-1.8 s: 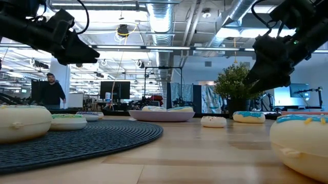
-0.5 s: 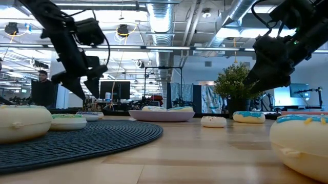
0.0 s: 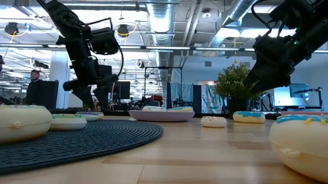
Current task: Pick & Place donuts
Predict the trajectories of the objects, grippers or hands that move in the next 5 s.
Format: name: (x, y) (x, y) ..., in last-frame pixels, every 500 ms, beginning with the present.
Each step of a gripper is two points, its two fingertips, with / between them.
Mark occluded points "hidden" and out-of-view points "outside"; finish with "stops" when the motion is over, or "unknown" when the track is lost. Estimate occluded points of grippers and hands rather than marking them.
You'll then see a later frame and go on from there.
small sprinkled donut: (95, 116) (95, 116) (95, 116) (95, 116) (95, 116) (96, 116) (96, 116) (97, 115) (104, 109) (125, 87) (166, 61)
robot's left gripper: (94, 109)/(106, 109) (91, 114)/(104, 115) (87, 115)/(100, 117) (89, 114)/(101, 117) (88, 115)/(100, 117) (89, 115)/(101, 117) (90, 115)/(99, 117) (91, 115)/(100, 117) (95, 113)/(104, 114) (120, 90)/(129, 91) (161, 60)/(169, 55)

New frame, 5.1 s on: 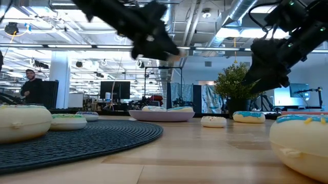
small sprinkled donut: (175, 55) (272, 78) (319, 93) (323, 97) (323, 98) hidden hidden hidden hidden hidden hidden
robot's left gripper: (175, 60)/(182, 55) (268, 77)/(278, 79) outside (325, 93)/outside (322, 93)/outside (321, 92)/outside (295, 71)/(308, 62) (247, 98)/(247, 98) (204, 84)/(204, 84) (128, 54)/(128, 54) (105, 57)/(105, 57)
robot's right gripper: (241, 86)/(249, 93) (238, 88)/(249, 94) (238, 87)/(248, 94) (236, 85)/(246, 92) (236, 85)/(246, 92) (236, 85)/(246, 92) (238, 86)/(248, 93) (235, 82)/(244, 90) (235, 80)/(243, 89) (225, 64)/(233, 75) (256, 95)/(268, 95)

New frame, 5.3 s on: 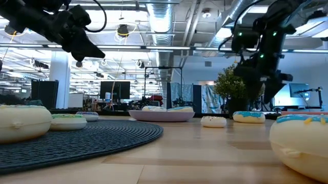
blue-iced donut: (249, 117) (246, 117) (247, 117) (239, 108) (198, 64) (161, 78) (154, 102) (156, 103) (155, 105) (154, 108) (154, 108)
robot's right gripper: (251, 104)/(265, 104) (245, 119)/(258, 118) (246, 120)/(255, 120) (244, 115)/(250, 116) (196, 65)/(201, 70) (160, 81)/(165, 83) (154, 104)/(159, 104) (157, 105)/(162, 105) (157, 106)/(164, 105) (159, 105)/(165, 105) (161, 103)/(167, 103)

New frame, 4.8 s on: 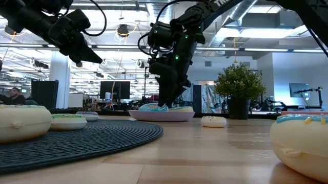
small purple-iced donut: (87, 117) (87, 117) (87, 117) (87, 117) (87, 117) (87, 117) (87, 117) (86, 117) (84, 117) (90, 108) (132, 75)
robot's left gripper: (102, 62)/(102, 62) (102, 62)/(102, 62) (108, 53)/(107, 51) (114, 51)/(115, 46) (109, 76)/(112, 75) (103, 100)/(109, 99) (89, 108)/(102, 107) (79, 121)/(92, 124) (81, 120)/(93, 122) (82, 121)/(91, 122) (132, 84)/(141, 80)
robot's right gripper: (161, 106)/(166, 107) (166, 82)/(170, 84) (226, 72)/(227, 76) (259, 80)/(259, 82) (261, 86)/(261, 87) stops

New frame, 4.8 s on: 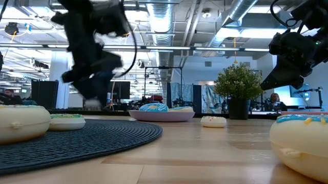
small purple-iced donut: (95, 101) (183, 50) (249, 60) (298, 91) (303, 103) hidden hidden hidden hidden hidden hidden
robot's left gripper: (96, 107)/(106, 107) (188, 53)/(195, 45) (254, 62)/(265, 59) (299, 92)/(316, 96) (308, 105)/outside (308, 107)/outside (296, 97)/(323, 99) (229, 77)/(234, 73) (168, 76)/(168, 76) (113, 52)/(113, 52) (98, 51)/(98, 50)
robot's right gripper: (262, 87)/(262, 89) (262, 87)/(262, 88) (257, 86)/(257, 87) (257, 88)/(258, 89) (257, 88)/(257, 89) (257, 88)/(257, 89) (257, 88)/(257, 89) (257, 88)/(258, 89) (256, 88)/(257, 89) (232, 64)/(235, 70) (208, 75)/(217, 80)

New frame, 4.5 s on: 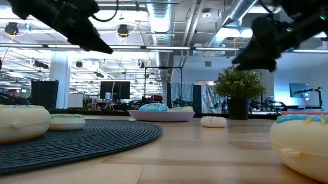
robot's left gripper: (113, 52)/(113, 52) (98, 51)/(98, 50) (94, 51)/(94, 51) (95, 49)/(94, 49) (95, 47)/(95, 47) (95, 47)/(95, 47) (96, 45)/(96, 45) (96, 46)/(96, 46) (96, 46)/(96, 46) (95, 48)/(95, 48) (93, 47)/(92, 47)
robot's right gripper: (232, 64)/(235, 70) (208, 75)/(217, 80) (209, 110)/(218, 110) (207, 117)/(216, 117) (210, 129)/(218, 128) (219, 125)/(224, 124) (274, 80)/(276, 84) outside outside outside outside

